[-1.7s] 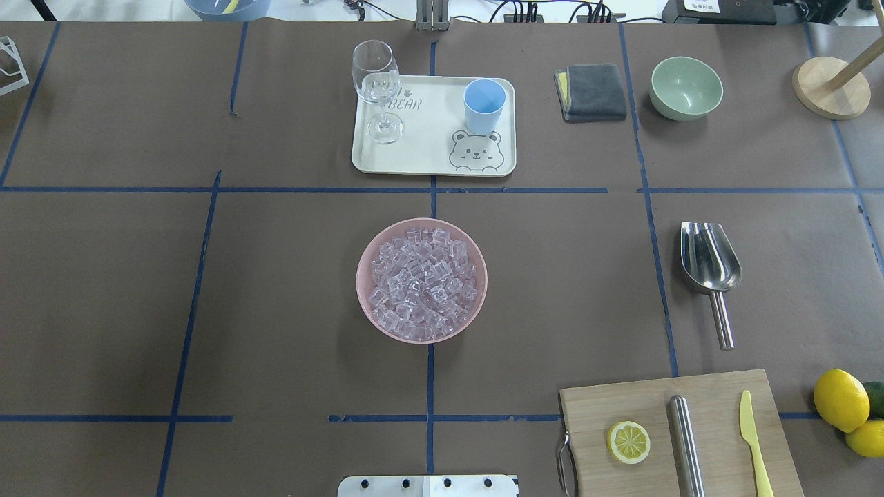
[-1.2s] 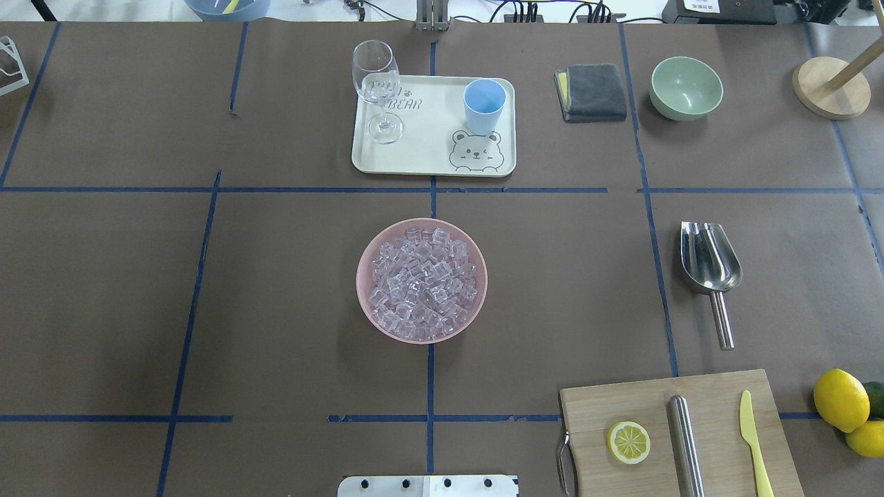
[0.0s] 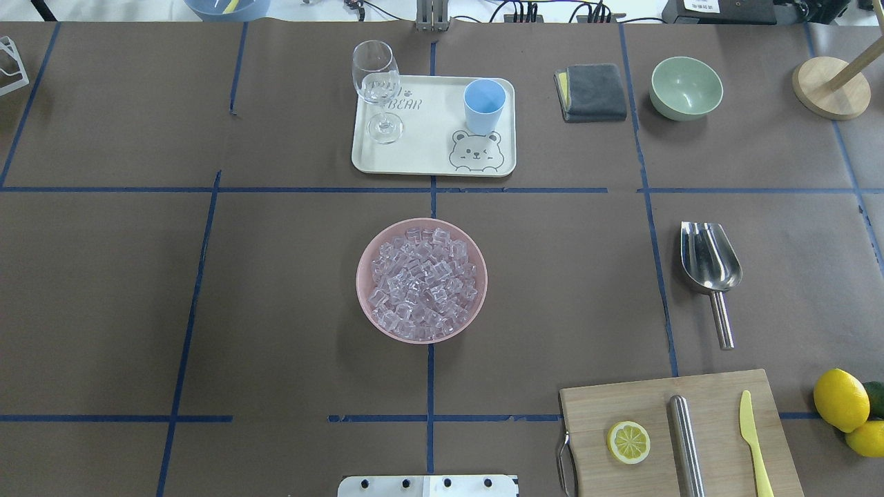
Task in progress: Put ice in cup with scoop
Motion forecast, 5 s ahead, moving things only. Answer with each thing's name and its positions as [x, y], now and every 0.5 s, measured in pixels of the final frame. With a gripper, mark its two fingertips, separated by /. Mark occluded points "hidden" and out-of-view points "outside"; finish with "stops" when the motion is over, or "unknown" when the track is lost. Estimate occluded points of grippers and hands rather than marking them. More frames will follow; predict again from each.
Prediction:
robot's left gripper: outside [70, 119]/[87, 167] [193, 176]/[198, 225] [292, 247]/[292, 298] [351, 298]/[349, 350] [359, 287]/[359, 339] [347, 261]/[347, 312] [355, 264]/[355, 315] stops
robot's right gripper: outside outside outside [875, 197]/outside [853, 206]/outside [817, 215]/[865, 211] [807, 227]/[857, 223] [785, 254]/[839, 254] [753, 277]/[808, 281] [708, 302]/[759, 305] [695, 321]/[730, 321]

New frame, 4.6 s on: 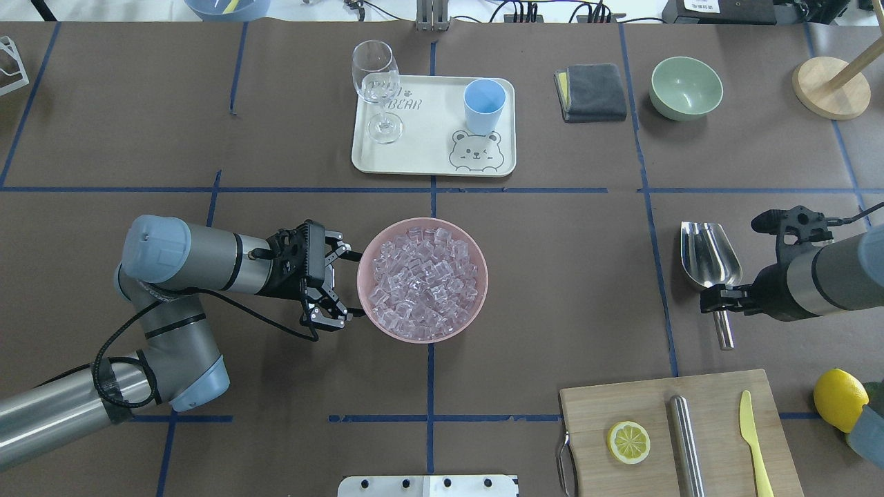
metal scoop: [711, 269] [710, 270] [703, 272] [700, 276] [699, 275] [698, 275] [686, 262] [672, 246] [647, 250] [592, 259] [546, 272]
robot's right gripper: [702, 306]/[747, 309] [696, 323]/[729, 324] [706, 333]/[719, 333] [704, 338]/[716, 338] [699, 341]/[718, 340] [695, 345]/[722, 344] [706, 332]/[718, 330] [701, 308]/[712, 304] [679, 312]/[689, 306] [657, 315]/[666, 306] [611, 324]/[620, 312]

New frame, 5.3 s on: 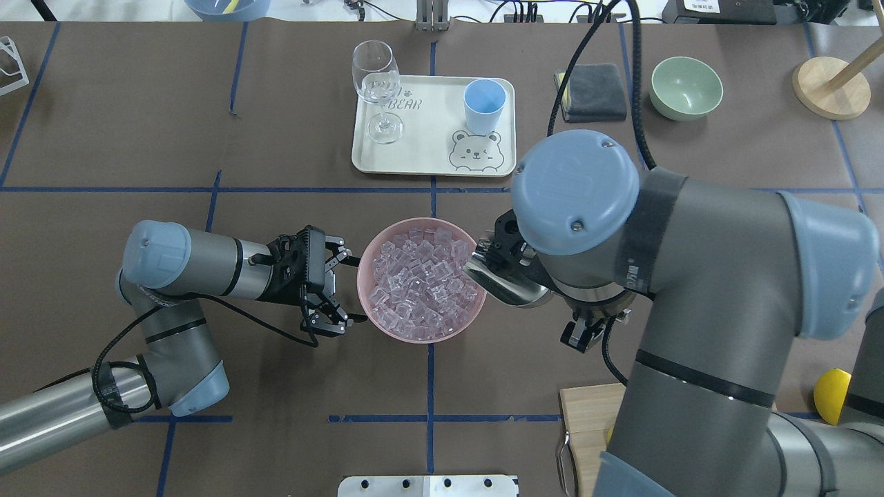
metal scoop: [524, 283] [507, 290] hidden hidden hidden hidden hidden hidden hidden hidden hidden
robot's right gripper: [604, 322]/[612, 308] [596, 322]/[602, 307] [567, 320]/[573, 305] [554, 323]/[560, 309] [527, 315]/[532, 301] [516, 310]/[522, 296] [512, 307]/[517, 294] [529, 317]/[534, 304] [525, 327]/[529, 314] stops

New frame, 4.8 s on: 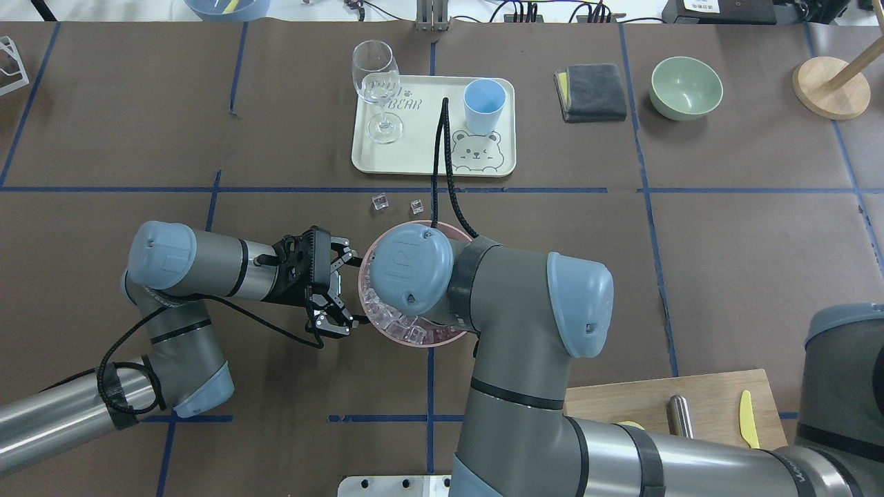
metal scoop: hidden hidden hidden [438, 295] [439, 291] [442, 279] [449, 258] [468, 207] [495, 142] [520, 96] [539, 86]
small heap of clear ice cubes: hidden [402, 282] [402, 282] [402, 281] [405, 276] [409, 265] [417, 245] [436, 191] [465, 125] [494, 84] [515, 80]
robot's right gripper: [518, 329]/[522, 316] [518, 329]/[522, 316] [518, 329]/[522, 317] [516, 326]/[520, 314] [516, 325]/[521, 312] [517, 322]/[522, 310] [523, 303]/[529, 291] [534, 263]/[542, 252] [552, 207]/[561, 197] [568, 155]/[577, 146] [588, 141]/[597, 133]

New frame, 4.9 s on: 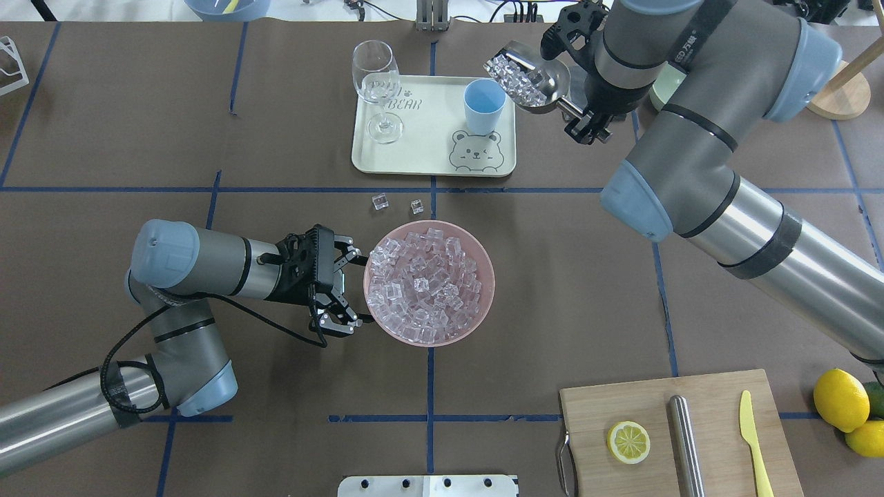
metal scoop: [539, 86] [540, 87] [541, 88] [538, 86] [533, 83] [534, 80] [543, 75] [564, 77] [620, 84] [690, 129] [735, 184]
small heap of clear ice cubes: [515, 79] [515, 83] [515, 88] [506, 90] [489, 97] [482, 105] stops
robot's right gripper: [586, 141]/[595, 132] [593, 151]/[602, 143] [598, 142]/[606, 133] [598, 129]/[607, 120] [599, 126]/[607, 117] [602, 125]/[610, 116] [605, 118]/[613, 109] [615, 112]/[625, 104] [655, 130]/[668, 125] [721, 194]/[735, 191] [750, 258]/[765, 257]

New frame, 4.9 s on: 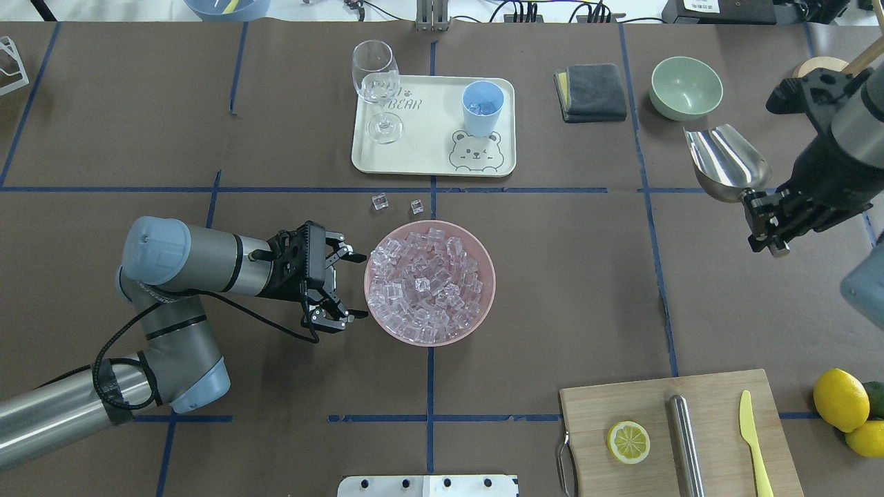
metal scoop: [735, 177] [734, 214] [727, 248] [722, 259] [718, 266] stops
robot's left gripper: [361, 265]/[362, 316] [361, 266]/[362, 317] [362, 266]/[363, 317] [362, 266]/[363, 317] [362, 266]/[363, 317] [363, 266]/[364, 317] [358, 262]/[359, 313] [343, 241]/[346, 290] [293, 171]/[304, 220] [188, 97]/[209, 144] outside/[16, 82]
robot's right gripper: [752, 247]/[767, 246] [743, 292]/[757, 293] [728, 316]/[740, 316] [719, 331]/[731, 330] [717, 333]/[734, 333] [702, 314]/[749, 311] [790, 254]/[843, 241] outside outside outside outside

